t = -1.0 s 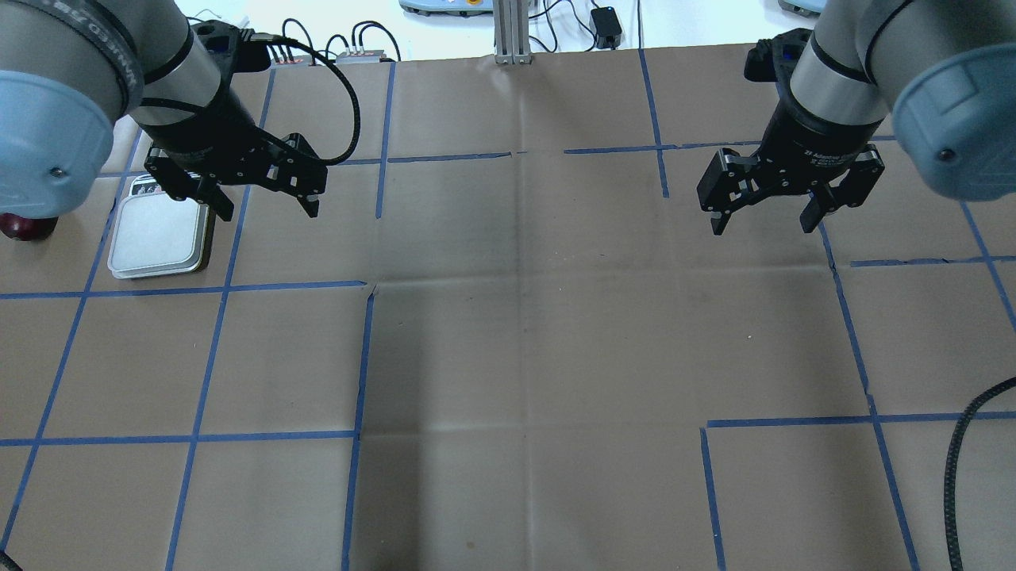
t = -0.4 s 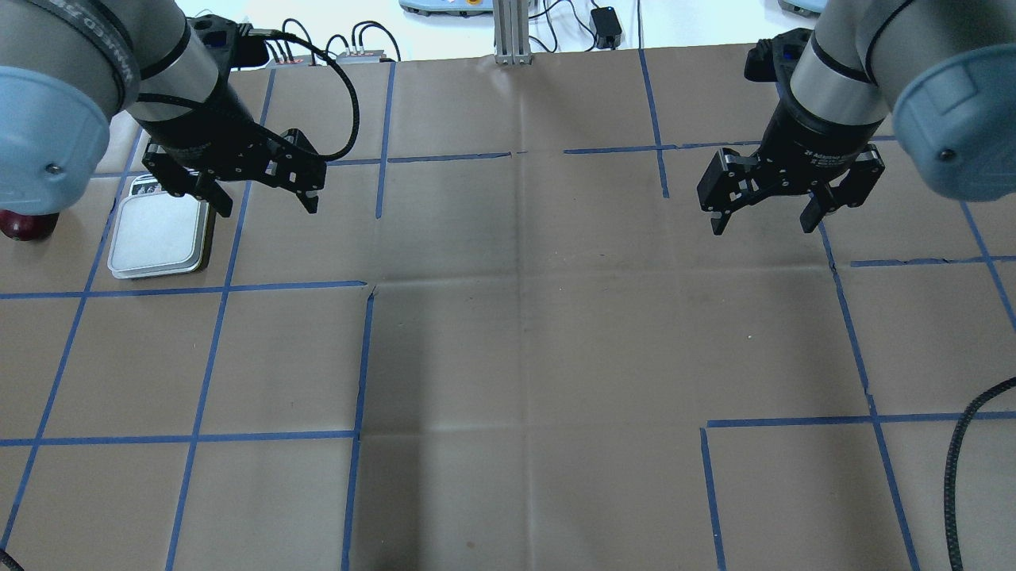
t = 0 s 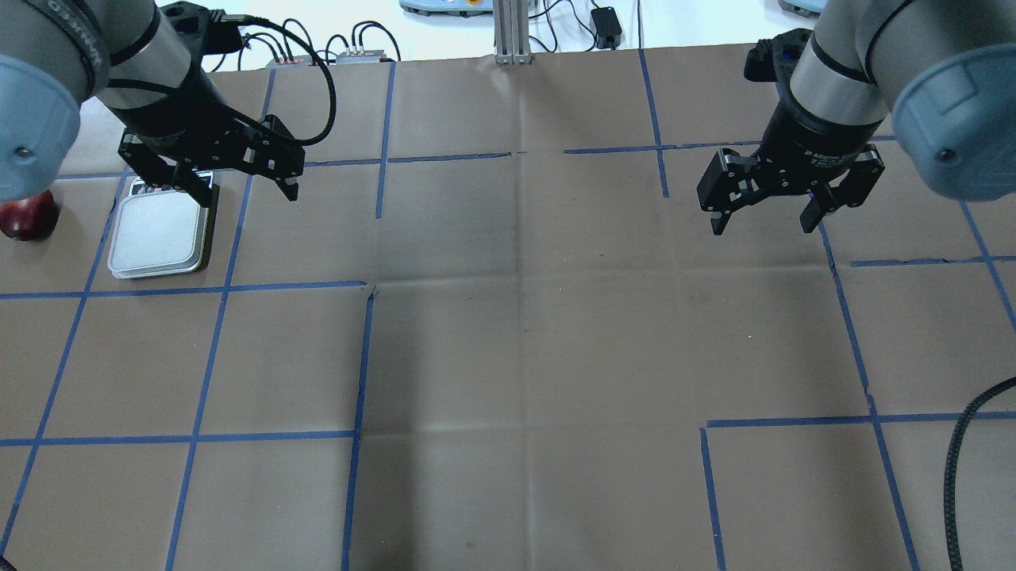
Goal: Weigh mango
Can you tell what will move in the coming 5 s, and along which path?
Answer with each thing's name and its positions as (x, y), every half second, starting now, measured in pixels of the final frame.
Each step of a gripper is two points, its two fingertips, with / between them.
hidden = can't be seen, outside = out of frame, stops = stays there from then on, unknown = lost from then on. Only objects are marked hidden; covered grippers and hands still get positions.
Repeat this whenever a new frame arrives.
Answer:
dark red mango: (29, 209) (29, 209) (29, 209) (29, 209) (29, 209) (28, 209) (23, 203) (0, 181) (88, 199) (132, 210) (140, 214)
robot's left gripper: (212, 200)/(290, 194) (84, 190)/(158, 178) outside/(23, 178) outside outside/(23, 191) (5, 212)/(51, 210) (12, 210)/(45, 209) outside/(23, 184) (75, 203)/(112, 197) (128, 223)/(164, 218) (114, 211)/(163, 205)

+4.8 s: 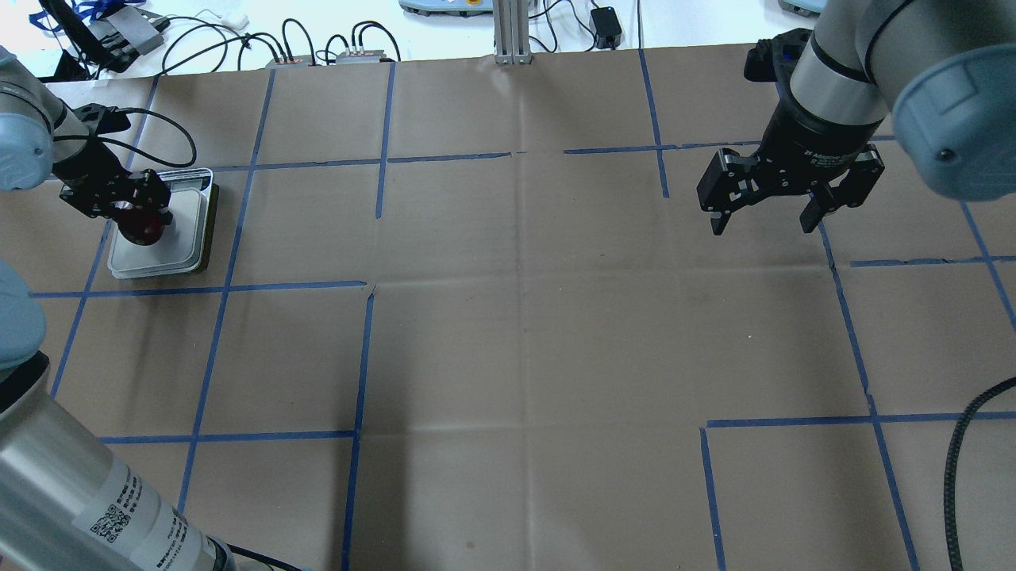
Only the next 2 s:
robot's left gripper: (130, 223)/(166, 218) (91, 191)/(147, 183) (112, 169)/(179, 155) (209, 180)/(284, 164) (248, 202)/(324, 190)

